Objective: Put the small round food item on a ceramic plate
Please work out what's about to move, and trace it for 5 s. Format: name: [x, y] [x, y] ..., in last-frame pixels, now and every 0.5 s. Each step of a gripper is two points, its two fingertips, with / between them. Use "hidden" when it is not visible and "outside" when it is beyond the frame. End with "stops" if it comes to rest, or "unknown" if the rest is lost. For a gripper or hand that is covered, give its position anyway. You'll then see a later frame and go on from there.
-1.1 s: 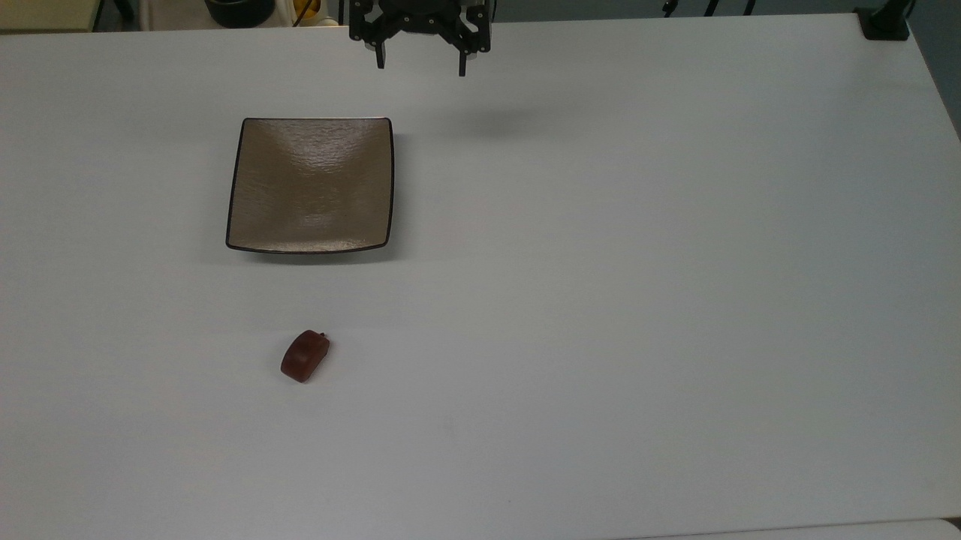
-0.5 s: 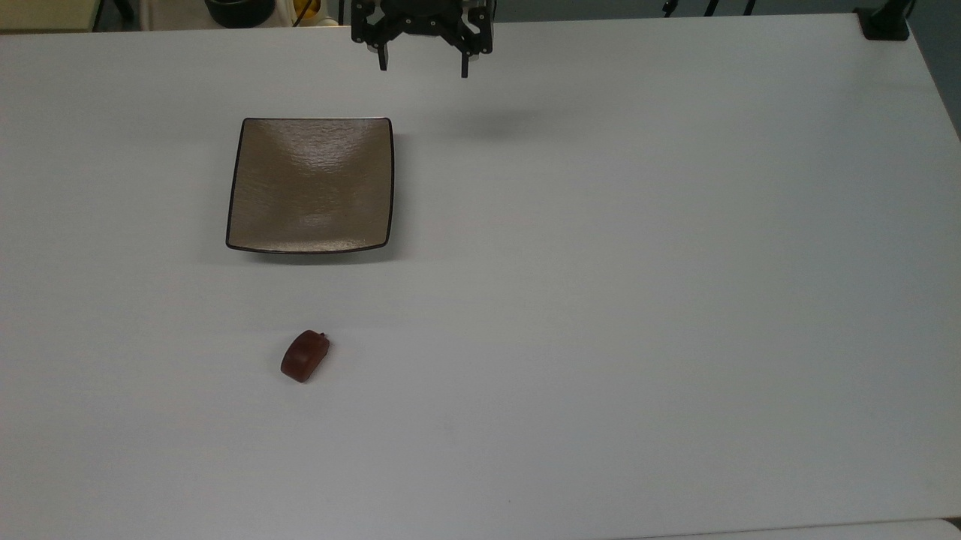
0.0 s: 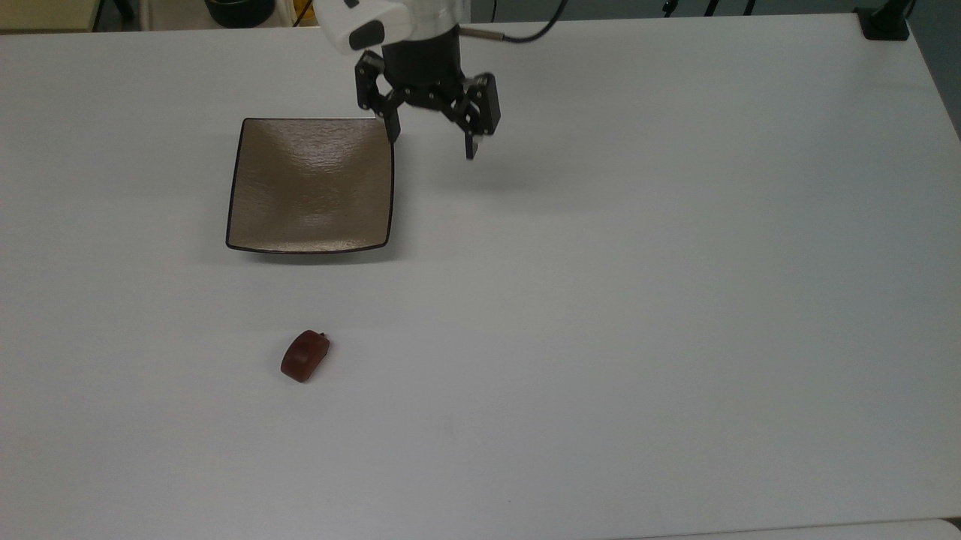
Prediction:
small reddish-brown round food item: [305, 355] [305, 355] [305, 355] [305, 355] [296, 353] [281, 349] [304, 259] [342, 199] [348, 203] [300, 198] [296, 199]
gripper: [398, 139]/[469, 154] [349, 202]/[409, 236] [276, 273]/[330, 312] [277, 332]/[328, 370] [293, 356]/[318, 374] [281, 357]/[291, 364] [296, 271]/[305, 274] [344, 201]/[352, 202] [314, 196]/[367, 206] [306, 191]/[370, 202] [356, 106]/[425, 109]

